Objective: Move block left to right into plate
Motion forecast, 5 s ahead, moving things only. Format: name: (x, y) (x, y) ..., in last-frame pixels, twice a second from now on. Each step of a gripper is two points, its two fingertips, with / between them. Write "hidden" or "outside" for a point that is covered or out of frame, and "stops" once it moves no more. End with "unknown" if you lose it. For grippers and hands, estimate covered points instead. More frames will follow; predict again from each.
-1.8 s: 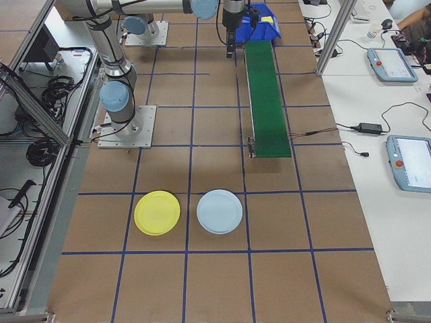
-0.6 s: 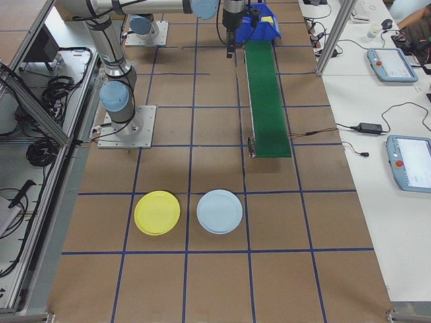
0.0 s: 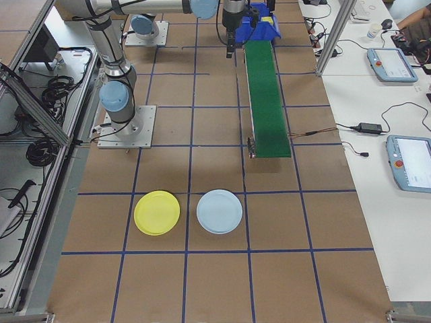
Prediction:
yellow block: (267, 22) (268, 20) (268, 19) (267, 20) (265, 26) (262, 32) (260, 40) (259, 47) (258, 53) (259, 58) (260, 62)
robot's left gripper: (270, 8)/(273, 16) (270, 18)/(272, 25) (269, 24)/(270, 27) (272, 9)/(273, 13) (271, 8)/(271, 12) (263, 34)/(262, 41) (261, 30)/(261, 40) outside/(257, 9) outside/(245, 7) (249, 11)/(242, 18) (247, 15)/(240, 21)

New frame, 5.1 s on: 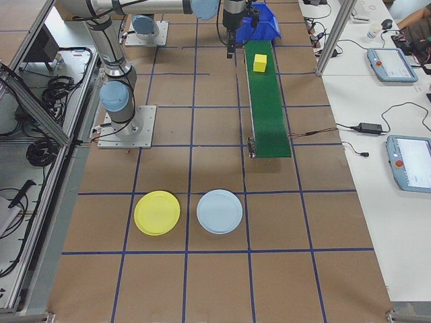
yellow block: (260, 63) (260, 68) (261, 72) (262, 76) (263, 80) (263, 84) (264, 90) (265, 95) (266, 100) (266, 106) (267, 111)
robot's left gripper: (247, 16)/(240, 22) (248, 23)/(241, 29) (250, 27)/(243, 33) (251, 24)/(244, 30) (252, 19)/(246, 25) (251, 23)/(245, 29) (249, 28)/(247, 30) (257, 10)/(255, 12) (261, 14)/(261, 17) (261, 35)/(261, 40) (261, 34)/(259, 44)
robot's right gripper: (229, 44)/(230, 58) (229, 44)/(230, 58) (229, 44)/(229, 57) (229, 44)/(229, 57) (229, 44)/(229, 58) (229, 44)/(229, 57) (231, 44)/(231, 58) (261, 75)/(260, 91) (275, 106)/(274, 124) (274, 112)/(273, 130) (276, 111)/(274, 129)

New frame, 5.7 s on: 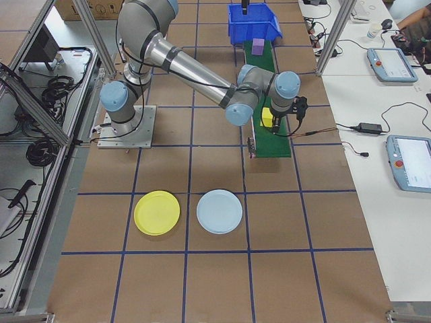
yellow block: (268, 117) (269, 122) (270, 128) (270, 135) (267, 143) (243, 170) (208, 189) (173, 197) (158, 202) stops
purple block: (258, 46) (258, 50) (259, 54) (259, 58) (260, 62) (261, 66) (262, 71) (262, 75) (263, 79) (263, 84) hidden
robot's left gripper: (249, 5)/(246, 15) outside outside outside outside outside outside outside outside outside outside
robot's right gripper: (278, 110)/(275, 128) (278, 113)/(275, 131) (277, 115)/(274, 133) (273, 131)/(272, 138) (270, 141)/(270, 146) (250, 171)/(251, 177) (203, 186)/(201, 193) (172, 192)/(169, 202) (164, 191)/(157, 211) (171, 192)/(164, 214) (220, 175)/(219, 197)

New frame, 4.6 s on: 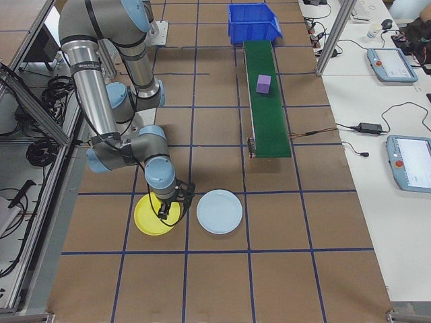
purple block: (263, 84) hidden hidden hidden (266, 104) (267, 108) (267, 114) (268, 119) (269, 125) (271, 131) (258, 149)
robot's right gripper: (174, 192)/(168, 214) (226, 171)/(226, 194) (260, 142)/(260, 162) (273, 120)/(272, 139) (278, 112)/(275, 130) (280, 110)/(276, 128) (280, 108)/(276, 127) (279, 109)/(274, 127) (276, 113)/(272, 131) (272, 128)/(270, 136) (269, 133)/(269, 141)

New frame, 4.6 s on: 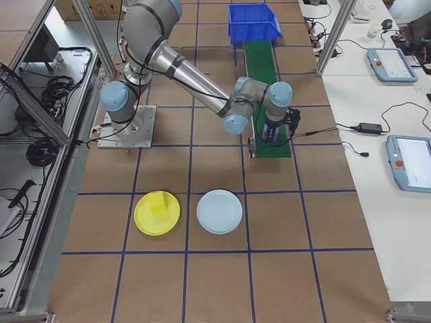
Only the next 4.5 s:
purple block: (271, 132) (256, 152) (241, 172) (226, 192) (217, 204) (215, 202) stops
robot's right gripper: (272, 129)/(270, 136) (268, 135)/(268, 143) (240, 170)/(239, 179) (220, 192)/(220, 211) (219, 193)/(218, 214) (235, 164)/(236, 184) (241, 96)/(241, 112) (238, 53)/(240, 67) (238, 40)/(239, 54) (237, 41)/(238, 55)

